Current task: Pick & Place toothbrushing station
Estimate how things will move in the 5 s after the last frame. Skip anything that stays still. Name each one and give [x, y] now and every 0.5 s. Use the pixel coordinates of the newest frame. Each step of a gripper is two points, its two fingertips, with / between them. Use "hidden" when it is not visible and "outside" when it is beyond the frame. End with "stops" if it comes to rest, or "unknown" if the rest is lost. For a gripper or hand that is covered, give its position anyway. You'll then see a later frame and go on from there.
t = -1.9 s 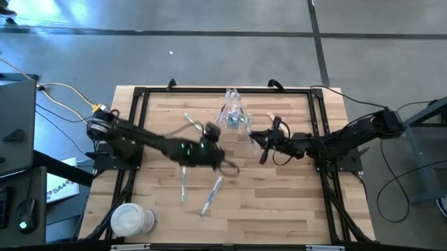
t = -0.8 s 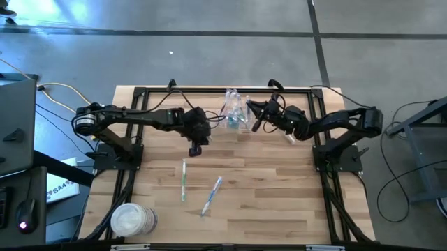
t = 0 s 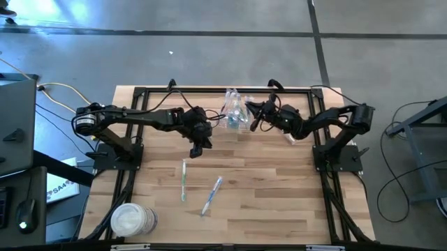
robot's left gripper: [212, 146]/[212, 148] [212, 146]/[211, 148] [212, 146]/[211, 148] [211, 146]/[211, 148] [210, 146]/[210, 148] [210, 146]/[210, 148] [199, 142]/[199, 144] [190, 164]/[190, 166] [184, 184]/[183, 186] [207, 184]/[206, 187] [209, 180]/[208, 190]
robot's right gripper: [246, 103]/[246, 102] [244, 111]/[244, 111] [244, 113]/[245, 113] [243, 116]/[244, 114] [243, 118]/[246, 113] [245, 120]/[248, 115] [244, 130]/[246, 124] [244, 145]/[245, 138] stops

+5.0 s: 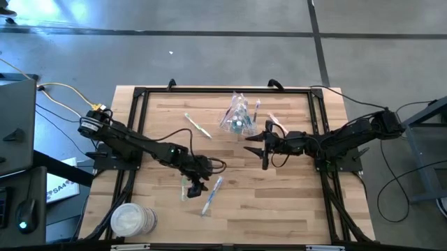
robot's left gripper: [209, 180]/[208, 190] [214, 188]/[212, 197] [223, 173]/[215, 182] [225, 183]/[215, 186] [230, 177]/[220, 177] [223, 165]/[212, 165] [219, 181]/[209, 179] [222, 186]/[212, 182] [222, 186]/[212, 182] [222, 183]/[217, 181] [220, 180]/[220, 180]
robot's right gripper: [244, 147]/[245, 140] [244, 152]/[245, 144] [247, 156]/[247, 148] [253, 160]/[253, 151] stops

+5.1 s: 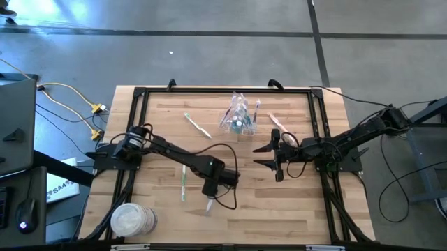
blue and white toothbrush: [214, 193] [227, 171] [224, 146] [221, 121] [219, 102] [220, 105] [221, 108] [223, 112] [225, 116] stops
robot's left gripper: [220, 177]/[220, 177] [223, 153]/[223, 153] [218, 118]/[218, 118] [209, 88]/[209, 88] [212, 89]/[212, 89] [212, 92]/[212, 92] [211, 97]/[211, 97] [218, 100]/[218, 100] [220, 102]/[220, 102] [222, 105]/[221, 105] [225, 106]/[219, 107]

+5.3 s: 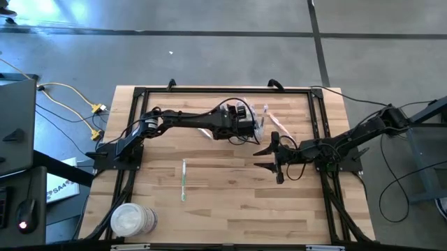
robot's left gripper: [227, 104]/[219, 105] [237, 102]/[229, 104] [239, 99]/[233, 102] [219, 118]/[218, 127] [213, 113]/[214, 121] [192, 116]/[193, 123] [193, 125]/[193, 131] [196, 121]/[195, 128] [191, 124]/[190, 131] [188, 117]/[188, 124] [194, 120]/[193, 126]

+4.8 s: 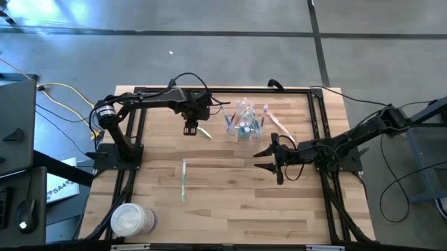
green and white toothbrush: [198, 126] [198, 126] [198, 126] [198, 128] [188, 131] [195, 139] [218, 161] [235, 169] [239, 172] [241, 172] [244, 167]
robot's left gripper: [196, 117]/[195, 123] [197, 122]/[195, 129] [198, 124]/[196, 130] [195, 128]/[194, 131] [186, 132]/[186, 132] [194, 139]/[194, 139] [219, 161]/[219, 161] [238, 168]/[238, 168] [240, 172]/[239, 172] [245, 169]/[244, 168] [246, 168]/[245, 168]
robot's right gripper: [254, 164]/[253, 157] [254, 164]/[253, 157] [254, 164]/[253, 157] [254, 164]/[253, 157] [254, 164]/[253, 157] [254, 164]/[253, 156] [253, 158]/[252, 151] [250, 162]/[249, 153] [247, 164]/[244, 153] [244, 168]/[241, 156] [243, 168]/[240, 157]

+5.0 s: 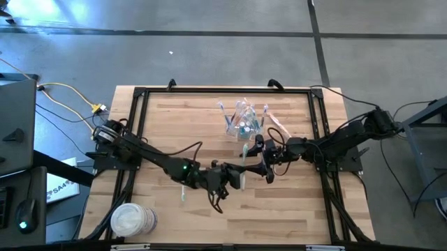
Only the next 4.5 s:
robot's left gripper: [246, 168]/[245, 168] [246, 169]/[245, 169] [247, 171]/[244, 172] [238, 151]/[237, 155] [237, 158]/[236, 166] [242, 159]/[241, 167] [246, 159]/[246, 167] [246, 157]/[246, 165] [246, 157]/[246, 157] [245, 155]/[245, 156]
robot's right gripper: [243, 168]/[240, 157] [241, 163]/[241, 162] [241, 163]/[241, 162] [240, 152]/[240, 152] [241, 156]/[241, 155] [241, 156]/[241, 156] [241, 157]/[241, 156] [241, 157]/[241, 156] [241, 157]/[241, 156] [242, 164]/[241, 155]

